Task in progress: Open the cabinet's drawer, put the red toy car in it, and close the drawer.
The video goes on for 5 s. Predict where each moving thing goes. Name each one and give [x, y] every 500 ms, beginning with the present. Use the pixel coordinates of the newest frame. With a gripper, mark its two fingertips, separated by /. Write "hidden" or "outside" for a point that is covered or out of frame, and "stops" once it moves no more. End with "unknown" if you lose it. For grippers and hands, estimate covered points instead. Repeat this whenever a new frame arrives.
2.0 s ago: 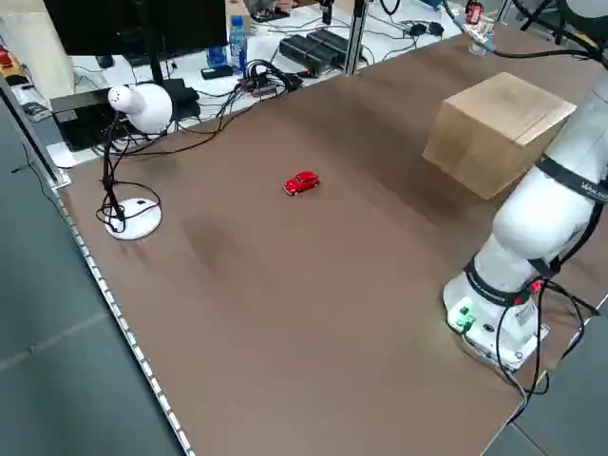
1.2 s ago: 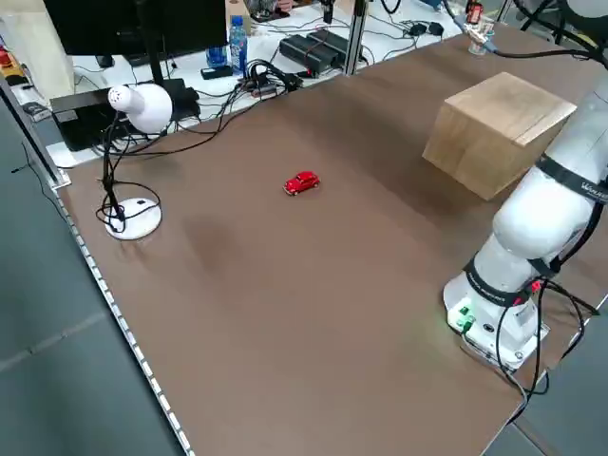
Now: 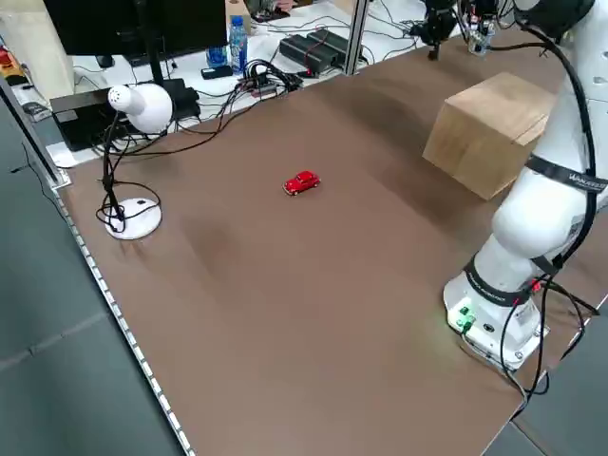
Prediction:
black robot gripper: [433, 60]/[430, 55] [440, 72]/[437, 67] [446, 85]/[444, 80] [453, 97]/[450, 92] stops

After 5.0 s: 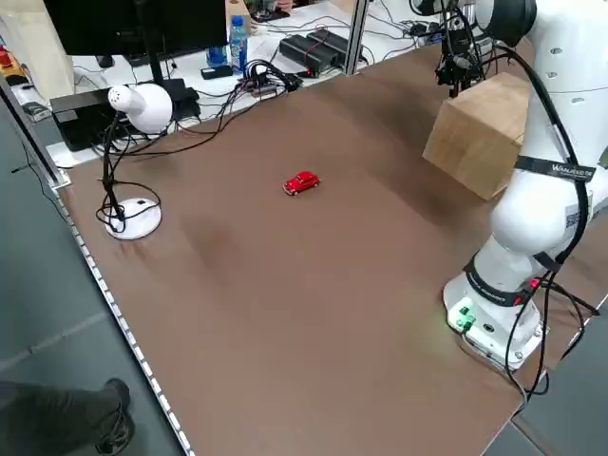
wooden drawer: hidden hidden hidden hidden hidden [467, 107] [463, 104] [458, 102] stops
black robot gripper: [453, 97]/[451, 93] [453, 97]/[451, 93] [453, 97]/[451, 93] [453, 97]/[451, 93] [453, 97]/[451, 93] [452, 97]/[450, 93] [453, 97]/[451, 93] [453, 97]/[451, 93] [450, 95]/[448, 91] [441, 89]/[439, 85] [407, 83]/[405, 78]

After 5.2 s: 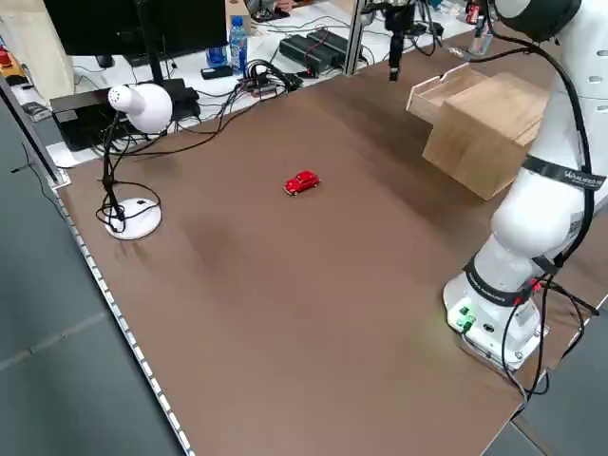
red toy car: [301, 183] [301, 183] [301, 183] [301, 183] [301, 183] [305, 174] [323, 130] [365, 93] [408, 76] [429, 80] [450, 85]
black robot gripper: [393, 81]/[391, 75] [360, 117]/[352, 106] [328, 153]/[313, 136] [318, 169]/[304, 153] [315, 179]/[302, 166] [315, 178]/[304, 167] [332, 133]/[321, 122] [374, 96]/[363, 86] [418, 79]/[406, 69] [438, 83]/[427, 74] [459, 87]/[447, 79]

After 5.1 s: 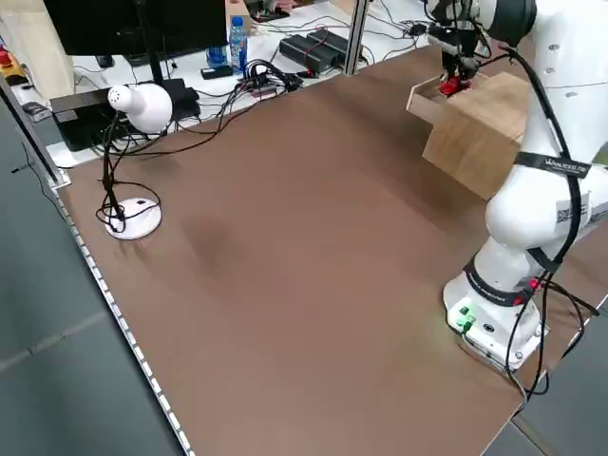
red toy car: [454, 85] [453, 93] [451, 100] [451, 100] [451, 100] [451, 100] [452, 100] [453, 100] hidden hidden hidden
black robot gripper: [463, 87]/[451, 80] [464, 89]/[447, 81] [465, 91]/[444, 82] [459, 78]/[427, 70] [453, 65]/[410, 59] [449, 55]/[402, 51] [455, 62]/[427, 58] [460, 68]/[453, 65] [470, 73]/[467, 70] [482, 78]/[479, 75] [487, 79]/[484, 76]

